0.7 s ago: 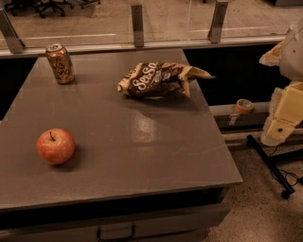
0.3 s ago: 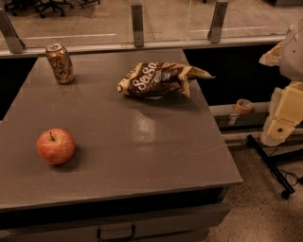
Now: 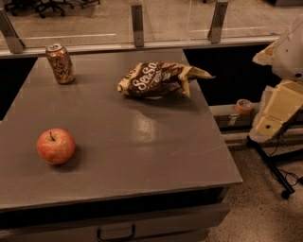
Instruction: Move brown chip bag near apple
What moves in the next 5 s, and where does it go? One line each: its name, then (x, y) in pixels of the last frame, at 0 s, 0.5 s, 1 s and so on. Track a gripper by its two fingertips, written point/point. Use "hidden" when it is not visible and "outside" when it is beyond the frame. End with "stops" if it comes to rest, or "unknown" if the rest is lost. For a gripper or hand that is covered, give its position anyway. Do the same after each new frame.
brown chip bag: (160, 80) (160, 80) (160, 80) (160, 80) (154, 81) (145, 89) (147, 107) (147, 124) (137, 134) (126, 140) (119, 144)
robot gripper: (255, 138)/(253, 60) (218, 119)/(226, 54) (192, 108)/(203, 55) (170, 102)/(182, 58) (160, 98)/(168, 71) (158, 98)/(160, 87) (164, 107)/(165, 97) (167, 118)/(168, 107) (159, 126)/(159, 114) (149, 131)/(149, 118) (140, 135)/(140, 122)

